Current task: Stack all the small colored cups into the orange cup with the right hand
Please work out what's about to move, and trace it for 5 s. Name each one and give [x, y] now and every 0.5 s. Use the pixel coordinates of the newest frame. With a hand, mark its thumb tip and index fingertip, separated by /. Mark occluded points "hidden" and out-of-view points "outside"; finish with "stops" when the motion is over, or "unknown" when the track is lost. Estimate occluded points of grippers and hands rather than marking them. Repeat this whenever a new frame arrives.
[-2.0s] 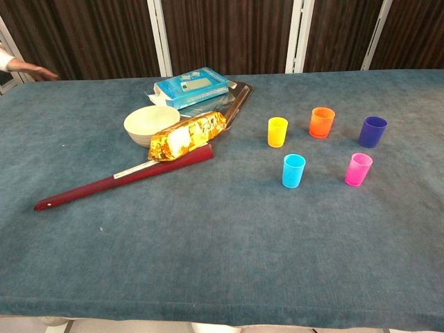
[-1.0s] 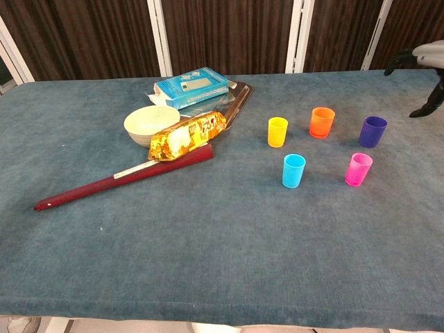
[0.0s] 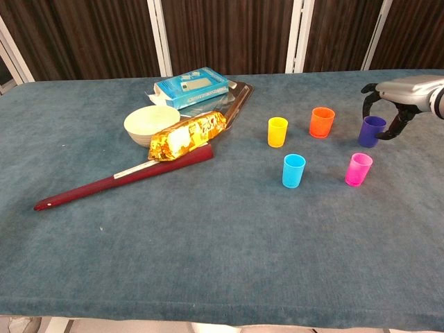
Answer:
dark blue cup: [371, 132] [365, 111] [341, 82] [335, 99] [323, 105] [322, 122] [322, 122] hidden hidden hidden [322, 122]
yellow cup: [277, 132] [277, 132] [277, 132] [277, 132] [277, 132] [277, 132] [277, 132] [277, 132] [278, 132] [287, 122] [311, 94]
right robot hand: [376, 136]/[365, 119] [368, 116]/[361, 97] [342, 87]/[339, 65] [337, 104]/[332, 85] [326, 110]/[321, 92] [316, 106]/[304, 68] [289, 128]/[277, 106] [274, 140]/[266, 123] [274, 140]/[268, 123] [285, 129]/[281, 110] [307, 101]/[304, 80]

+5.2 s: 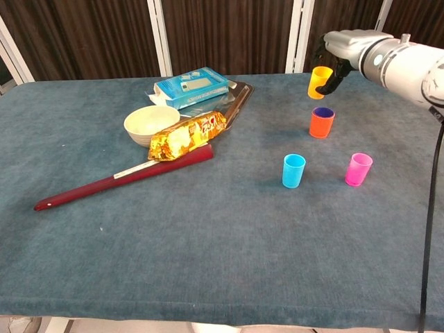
yellow cup: [320, 83] [328, 99] [322, 121] [322, 121] [322, 121] [322, 121] [322, 121] hidden [322, 121] stops
light blue cup: [293, 171] [293, 171] [293, 171] [293, 171] [293, 171] [293, 171] [295, 163] [308, 125] [327, 88] [332, 97] [326, 112]
right robot hand: [316, 89]/[314, 68] [327, 104]/[323, 86] [327, 110]/[319, 90] [304, 124]/[285, 98] [307, 159]/[285, 133] [299, 175]/[283, 156] [295, 169]/[285, 157] [306, 130]/[300, 115] [323, 91]/[321, 74] [329, 101]/[326, 86] [326, 105]/[319, 79]

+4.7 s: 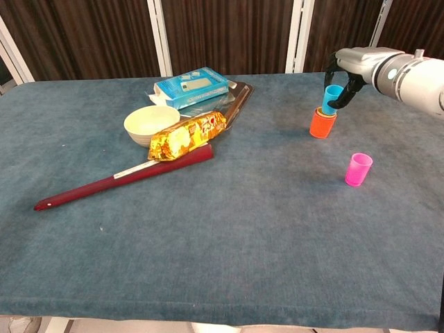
light blue cup: [332, 100] [322, 121] stops
pink cup: [358, 169] [358, 169] [358, 169] [358, 169] [358, 169] [358, 169] [358, 169] [351, 139] [334, 90] [331, 90] [329, 107]
right robot hand: [329, 103]/[326, 89] [325, 107]/[314, 72] [371, 157]/[338, 118] [374, 167]/[348, 141] [366, 173]/[346, 153] [363, 176]/[346, 160] [361, 174]/[349, 162] [352, 143]/[343, 132] [334, 93]/[330, 79] [330, 93]/[327, 78] [329, 103]/[324, 86]

